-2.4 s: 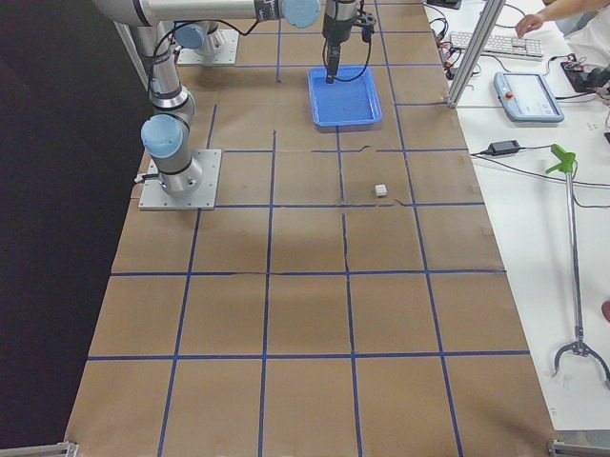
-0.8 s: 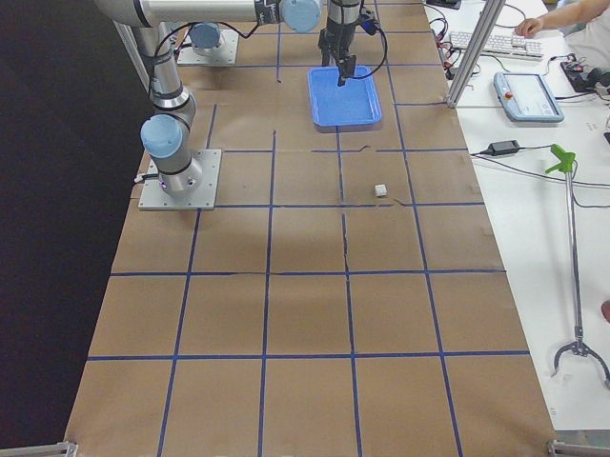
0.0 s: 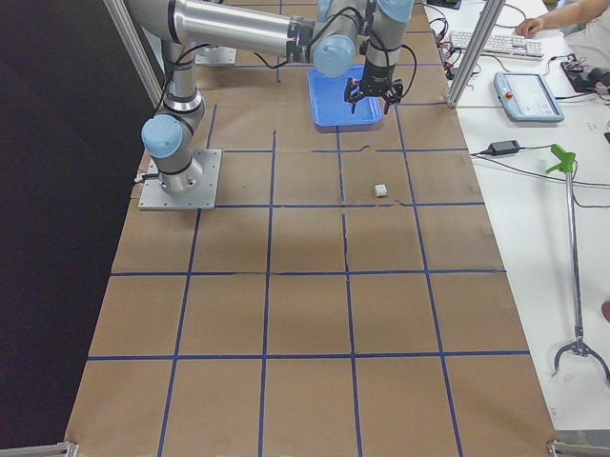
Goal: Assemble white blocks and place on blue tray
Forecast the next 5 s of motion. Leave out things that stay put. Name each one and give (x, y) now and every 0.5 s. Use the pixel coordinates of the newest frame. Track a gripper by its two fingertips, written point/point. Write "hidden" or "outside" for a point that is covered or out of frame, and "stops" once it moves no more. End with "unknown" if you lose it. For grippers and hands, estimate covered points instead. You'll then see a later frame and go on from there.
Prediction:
white block: hidden hidden hidden (346, 45) (344, 71) (339, 86) (336, 94) stops
robot's left gripper: (347, 26)/(343, 38) (338, 26)/(335, 36) (338, 28)/(337, 32) (348, 41)/(344, 45) (343, 71)/(336, 74) (339, 85)/(331, 86) (340, 91)/(332, 92) (348, 79)/(331, 84) (339, 26)/(318, 32) outside outside
robot's right gripper: (350, 108)/(380, 110) (383, 132)/(413, 130) (390, 156)/(417, 153) (380, 179)/(406, 174) (369, 183)/(394, 178) (368, 186)/(392, 181) (367, 187)/(391, 183) (374, 187)/(384, 186) (378, 185)/(388, 184) (380, 164)/(391, 162) (369, 131)/(379, 130)

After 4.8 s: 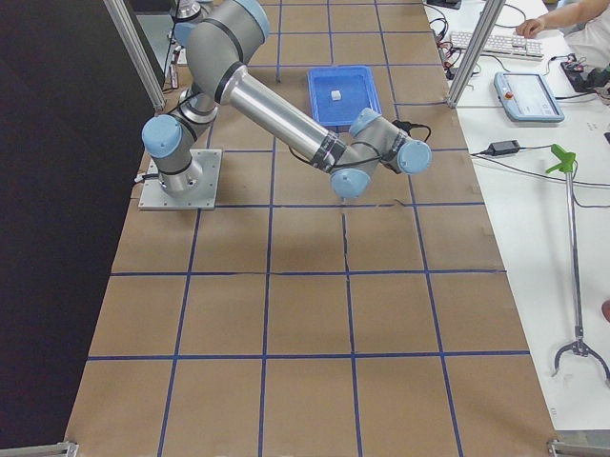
robot's right gripper: (375, 146)/(386, 145) (363, 120)/(372, 120) (353, 98)/(362, 98) (343, 91)/(352, 92) (339, 97)/(347, 97) (332, 96)/(341, 97) stops

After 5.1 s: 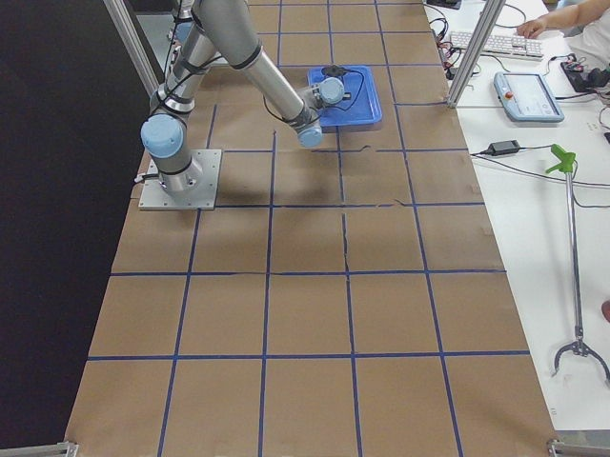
robot's right gripper: (328, 96)/(336, 96) (328, 95)/(337, 95) (328, 95)/(337, 95) (326, 95)/(338, 95) (328, 94)/(340, 94) (330, 93)/(342, 93) (331, 92)/(344, 92) (339, 82)/(360, 86) (347, 75)/(369, 84) (343, 74)/(362, 89) (331, 65)/(339, 84)

